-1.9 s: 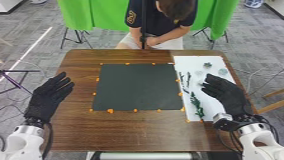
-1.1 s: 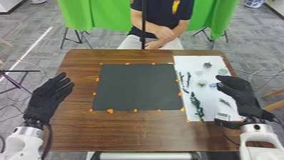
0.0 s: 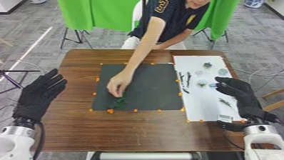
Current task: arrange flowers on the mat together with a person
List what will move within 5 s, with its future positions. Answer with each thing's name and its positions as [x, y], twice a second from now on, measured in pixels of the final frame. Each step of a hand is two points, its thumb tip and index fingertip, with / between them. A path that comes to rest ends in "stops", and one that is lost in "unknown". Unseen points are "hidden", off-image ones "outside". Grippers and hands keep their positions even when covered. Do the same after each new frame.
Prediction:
leafy green sprig: [121, 100] [115, 100] [114, 98] stops
light green branching stem: [233, 105] [233, 105] [233, 105] [233, 105] [233, 105] [234, 106] [234, 105] [232, 105] [232, 104] [231, 101] [211, 87]
grey smartphone: hidden hidden hidden hidden hidden [152, 40] [156, 39] [161, 38] [164, 38] [167, 40] [163, 42]
left robot hand: [41, 76]/[57, 69] [39, 76]/[55, 69] [37, 77]/[54, 70] [37, 77]/[53, 70] [41, 78]/[57, 71] [44, 79]/[60, 72] [45, 80]/[61, 73] [46, 80]/[62, 74] [47, 80]/[62, 74] [48, 81]/[63, 75] [49, 82]/[64, 76]
right robot hand: [216, 85]/[215, 79] [218, 86]/[217, 79] [229, 88]/[230, 82] [240, 97]/[249, 91] [238, 105]/[256, 98] [238, 110]/[249, 102] [237, 105]/[247, 99] [235, 98]/[247, 93] [234, 104]/[245, 99] [234, 107]/[243, 103] [213, 93]/[220, 90]
human hand on the left: [121, 95]/[118, 97] [116, 94]/[114, 98] [169, 56]/[172, 60] [154, 13]/[160, 13] outside outside outside [151, 40]/[154, 44] [151, 43]/[154, 46] [149, 45]/[152, 49] [150, 45]/[152, 49]
human hand on the right: [154, 46]/[150, 49] [154, 46]/[150, 49] [151, 46]/[147, 49] [149, 45]/[146, 48] [148, 43]/[146, 47] [151, 38]/[150, 45] [156, 36]/[155, 44] [161, 36]/[160, 43] [165, 36]/[165, 43] [167, 38]/[168, 45] [163, 40]/[164, 46]

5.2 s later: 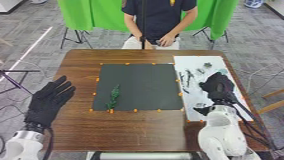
light green branching stem: [197, 79] [160, 87] [135, 91] [130, 91] [129, 95] stops
grey smartphone: [160, 43] [165, 42] [168, 42] [168, 43] [168, 43] [168, 43] [168, 43] [168, 43] [168, 43] [168, 43] hidden
left robot hand: [50, 82]/[65, 76] [57, 81]/[72, 75] [63, 79]/[77, 74] [65, 79]/[79, 74] [62, 80]/[76, 75] [60, 80]/[75, 76] [56, 81]/[71, 76] [48, 80]/[64, 75] [41, 78]/[59, 72] [36, 76]/[55, 70] [35, 75]/[54, 69]
right robot hand: [199, 84]/[205, 82] [163, 92]/[169, 85] [139, 97]/[144, 86] [135, 98]/[141, 86] [135, 101]/[140, 89] [133, 106]/[137, 94] [137, 102]/[142, 91] [167, 83]/[170, 76] [208, 73]/[202, 65] [232, 72]/[219, 64] [236, 72]/[222, 64]
human hand on the left: [150, 45]/[154, 49] [150, 45]/[152, 49] [149, 46]/[152, 50] [149, 46]/[152, 50] [149, 46]/[152, 50] [149, 46]/[152, 50] [149, 46]/[152, 50] [149, 46]/[152, 50] [151, 46]/[153, 50] [166, 42]/[168, 47] [182, 60]/[181, 65]
human hand on the right: [160, 40]/[160, 45] [166, 38]/[165, 43] [169, 37]/[169, 42] [170, 37]/[170, 42] stops

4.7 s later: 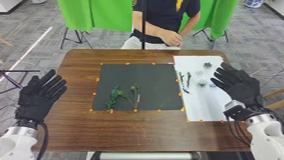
dark green forked stem: [185, 82] [185, 82] [159, 97] stops
pale mint rose: [202, 84] [202, 84] [202, 84] [202, 84] [202, 84] [202, 84] [202, 83] [203, 83] [201, 84] [196, 85] [191, 86]
left robot hand: [35, 76]/[54, 70] [35, 75]/[54, 68] [37, 73]/[56, 67] [38, 72]/[57, 65] [38, 73]/[57, 66] [38, 73]/[57, 67] [39, 74]/[58, 67] [39, 74]/[58, 68] [41, 75]/[60, 69] stops
right robot hand: [235, 72]/[222, 64] [236, 72]/[222, 65] [233, 72]/[219, 64] [232, 73]/[219, 65] [228, 74]/[217, 67] [211, 74]/[206, 63] [197, 77]/[197, 62] [201, 90]/[202, 77] [203, 88]/[203, 77] [196, 90]/[196, 79] [191, 93]/[189, 78]
human hand on the left: [180, 40]/[181, 45] [184, 74]/[181, 79] [158, 89]/[156, 93] [164, 81]/[160, 85] [175, 46]/[175, 51] [162, 42]/[163, 47] [147, 46]/[147, 50] stops

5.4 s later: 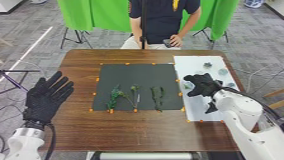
pale mint rose: [187, 86] [181, 87] [156, 79] [132, 72] [98, 90] [98, 98] [102, 98] stops
left robot hand: [43, 78]/[61, 72] [42, 78]/[61, 72] [40, 79]/[59, 73] [39, 79]/[58, 73] [41, 76]/[60, 71] [42, 75]/[61, 70] [41, 77]/[59, 71] [41, 79]/[59, 74] [40, 81]/[59, 75] [38, 80]/[58, 74] [37, 79]/[56, 73]
right robot hand: [188, 95]/[184, 78] [179, 90]/[178, 82] [157, 82]/[154, 74] [134, 74]/[130, 67] [101, 93]/[95, 84] [100, 100]/[95, 89] [106, 100]/[101, 88] [132, 74]/[132, 60] [167, 67]/[166, 54] [182, 70]/[182, 57] [187, 65]/[188, 51]
human hand on the left: [146, 46]/[147, 50] [146, 46]/[147, 50] [146, 46]/[147, 50] [146, 46]/[147, 50] [146, 46]/[147, 50] [146, 46]/[147, 50] [146, 46]/[147, 50] [146, 46]/[147, 50] [156, 46]/[156, 50] [177, 57]/[176, 61] [201, 75]/[199, 79]

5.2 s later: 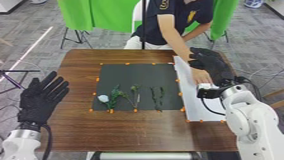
light blue flower: hidden [121, 76] [118, 83] stops
grey-blue flower: hidden hidden hidden hidden [231, 85] [231, 85] [230, 86] [196, 81] [156, 75] [129, 87] [125, 89]
right robot hand: [189, 63]/[191, 49] [191, 64]/[193, 52] [189, 65]/[190, 53] [208, 69]/[212, 58] [228, 74]/[234, 63] [230, 84]/[235, 74] [228, 88]/[231, 81] [196, 83]/[197, 77] [157, 77]/[156, 69] [131, 88]/[128, 80] [127, 91]/[123, 82]
human hand on the left: [211, 82]/[208, 86] [121, 73]/[118, 76] [118, 80]/[114, 84] [130, 65]/[127, 69] [141, 50]/[141, 54] [146, 46]/[146, 50] [149, 46]/[150, 50] [148, 46]/[149, 50] [146, 46]/[146, 50] stops

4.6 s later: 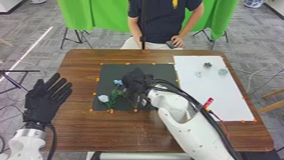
small white flower: [198, 75] [198, 75] [198, 75] [198, 75] [198, 75] [198, 75] [198, 74] [138, 84] [136, 86] stops
left robot hand: [40, 80]/[59, 73] [41, 79]/[60, 72] [41, 80]/[60, 74] [41, 82]/[59, 76] [34, 78]/[53, 72] [31, 78]/[50, 72] [31, 79]/[50, 73] [31, 81]/[49, 75] stops
right robot hand: [127, 92]/[123, 83] [127, 91]/[123, 81] [128, 90]/[123, 79] [130, 86]/[127, 74] [185, 70]/[182, 60] [202, 68]/[199, 60] [208, 69]/[205, 61] [200, 74]/[198, 64] [195, 76]/[194, 67] [200, 65]/[202, 54] [201, 67]/[203, 55]
human hand on the left: [145, 46]/[145, 50] [145, 46]/[145, 50] [145, 46]/[145, 50] [145, 46]/[145, 50] [145, 46]/[145, 50] [181, 46]/[178, 52] [201, 70]/[197, 73] [139, 81]/[135, 84] [167, 53]/[158, 60] [147, 47]/[145, 52] [143, 46]/[143, 50]

